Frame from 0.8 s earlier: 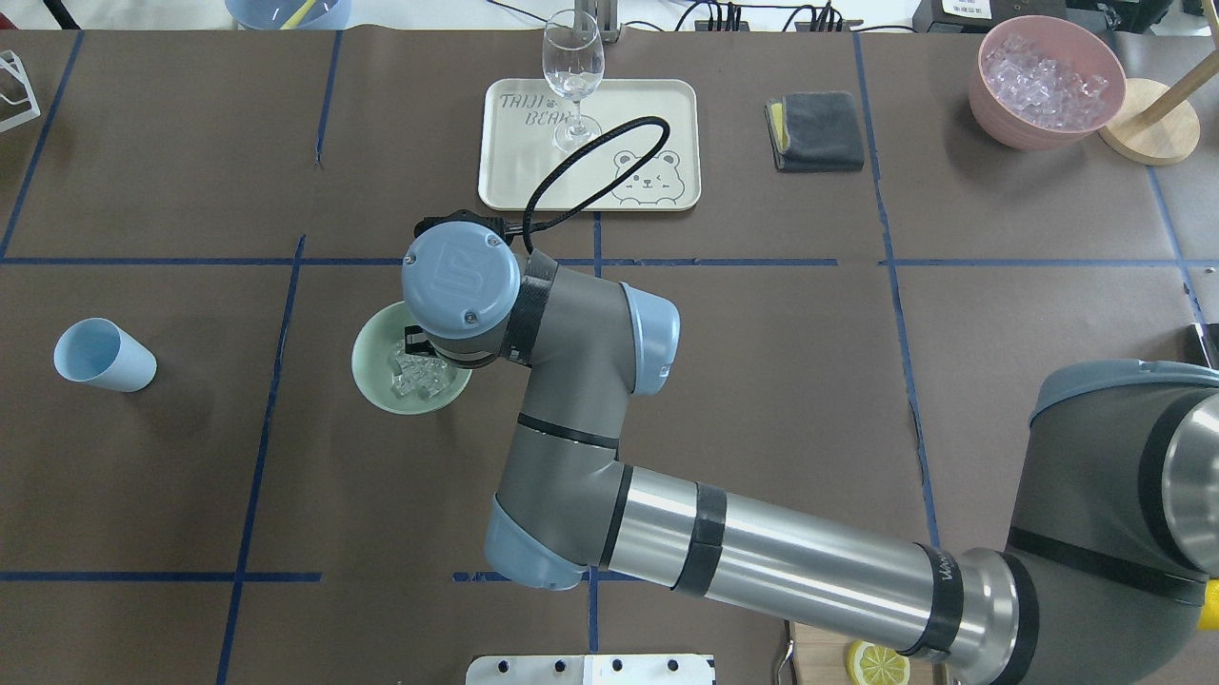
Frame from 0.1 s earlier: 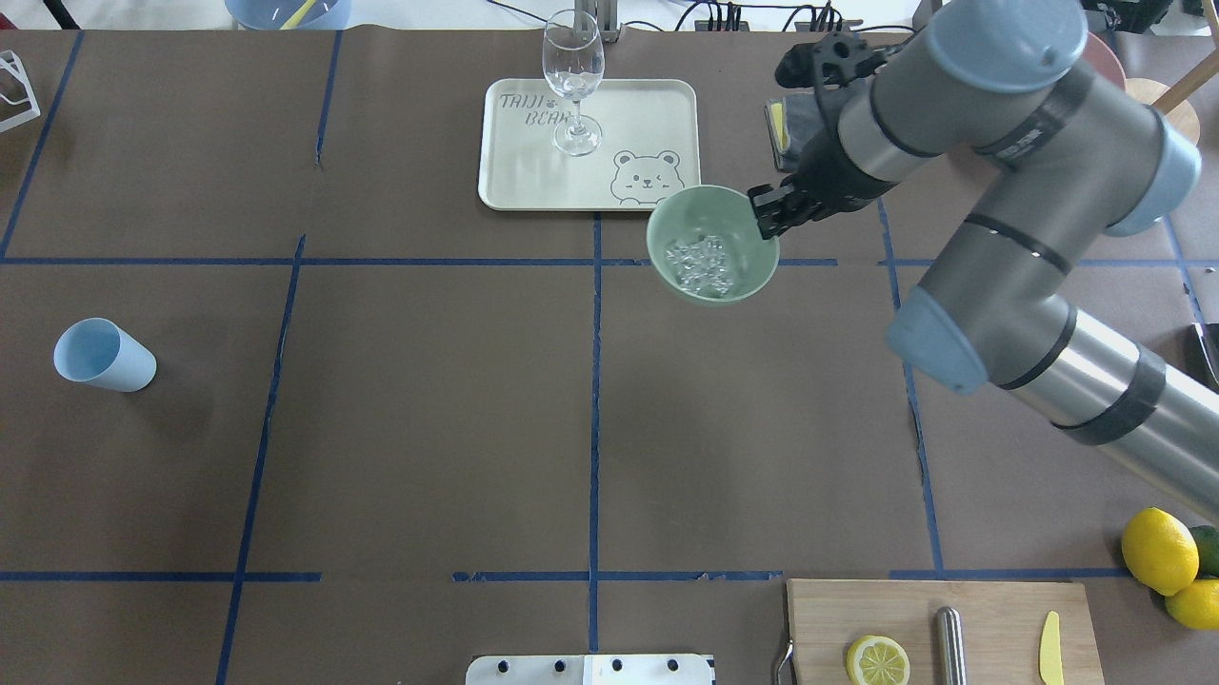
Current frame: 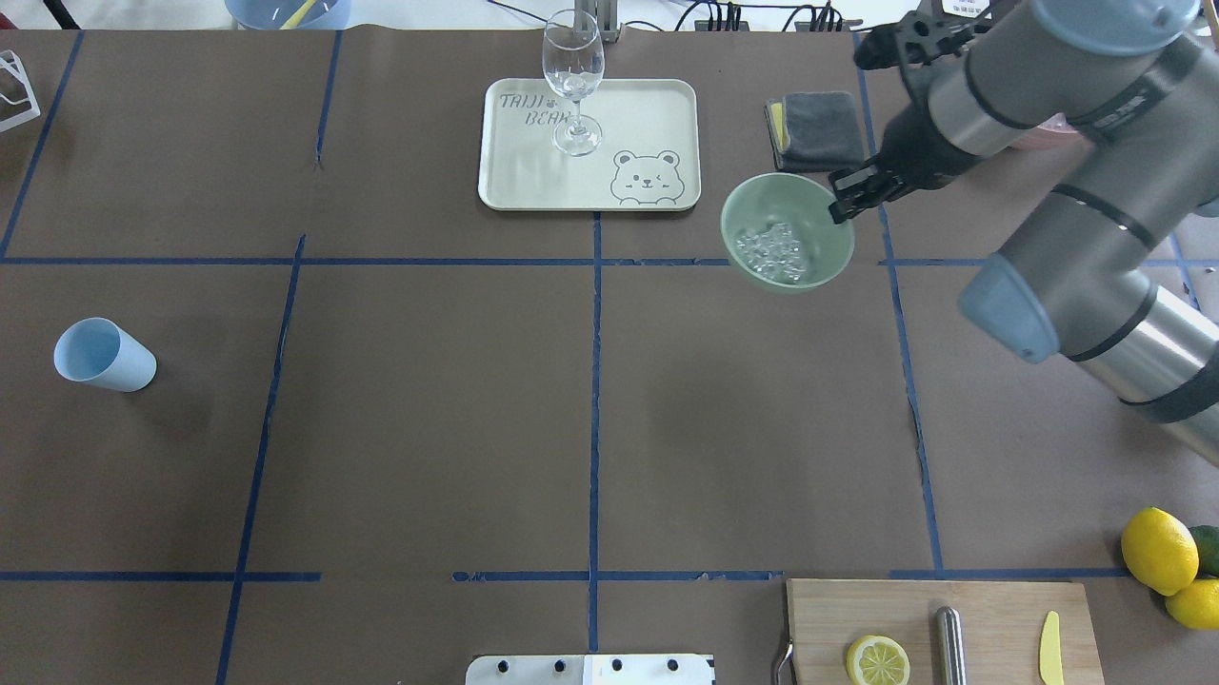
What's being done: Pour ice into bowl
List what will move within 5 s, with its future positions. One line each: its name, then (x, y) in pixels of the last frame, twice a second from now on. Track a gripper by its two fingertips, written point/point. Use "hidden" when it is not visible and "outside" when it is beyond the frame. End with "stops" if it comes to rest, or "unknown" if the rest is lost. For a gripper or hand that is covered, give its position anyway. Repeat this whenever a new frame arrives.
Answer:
green bowl with ice: (787, 232) (946, 281) (1033, 325) (1050, 343) stops
robot's right gripper: (821, 220)/(824, 220) (1002, 253)/(1004, 252) (1075, 318)/(1077, 317) (1086, 333)/(1088, 332) (1070, 324)/(1088, 318) (1146, 268)/(1201, 252) outside outside outside outside outside

